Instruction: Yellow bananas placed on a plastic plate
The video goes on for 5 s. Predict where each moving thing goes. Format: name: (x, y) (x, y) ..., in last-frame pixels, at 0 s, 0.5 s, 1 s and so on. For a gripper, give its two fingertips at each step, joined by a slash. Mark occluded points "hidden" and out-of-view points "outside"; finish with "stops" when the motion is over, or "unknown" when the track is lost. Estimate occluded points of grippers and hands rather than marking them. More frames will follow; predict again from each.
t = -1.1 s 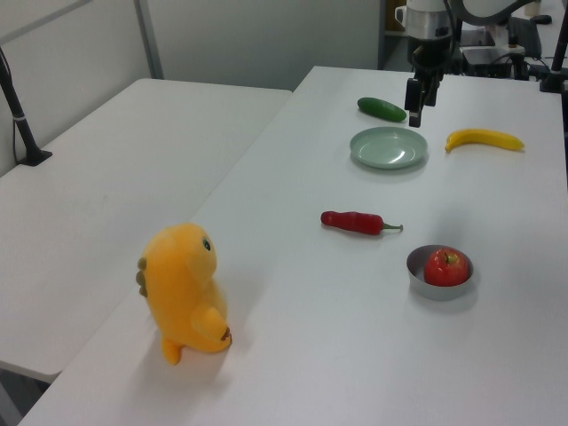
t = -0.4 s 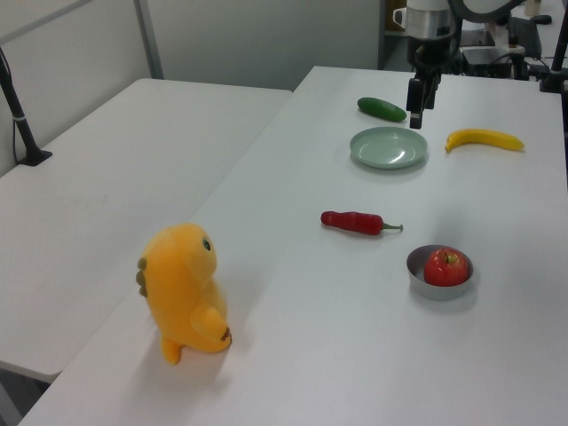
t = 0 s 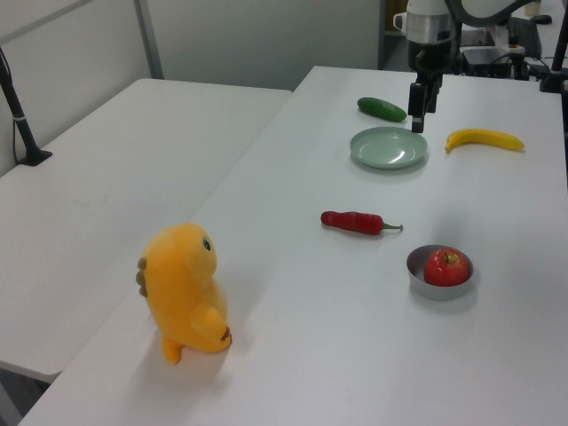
yellow banana: (485, 138) (485, 138) (485, 138) (485, 138) (485, 138) (485, 138) (485, 138) (486, 137) (491, 121) (448, 104) (408, 110)
gripper: (430, 115)/(419, 134) (447, 113)/(435, 134) (484, 108)/(473, 131) (498, 101)/(489, 122) (491, 115)/(483, 137) (488, 122)/(481, 143) (488, 130)/(482, 146) (486, 135)/(485, 142) (494, 120)/(493, 126) (454, 106)/(450, 110) (408, 116)/(405, 120)

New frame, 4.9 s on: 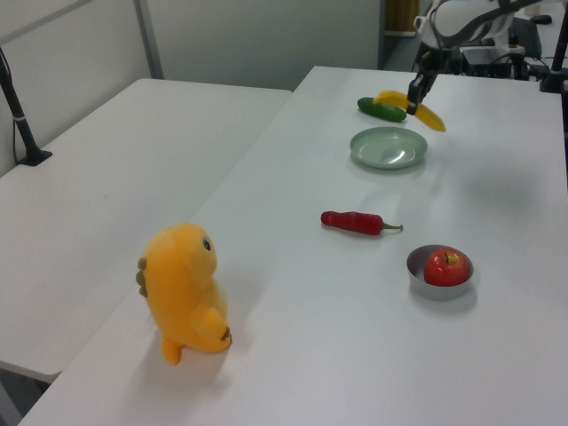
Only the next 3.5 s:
yellow banana: (411, 106) (396, 123) (392, 138) stops
gripper: (414, 112)/(411, 116) (395, 132)/(392, 136) (394, 134)/(388, 140) (395, 123)/(383, 137) (412, 80)/(400, 91) (431, 63)/(416, 74) (444, 64)/(432, 78) (429, 89)/(419, 105)

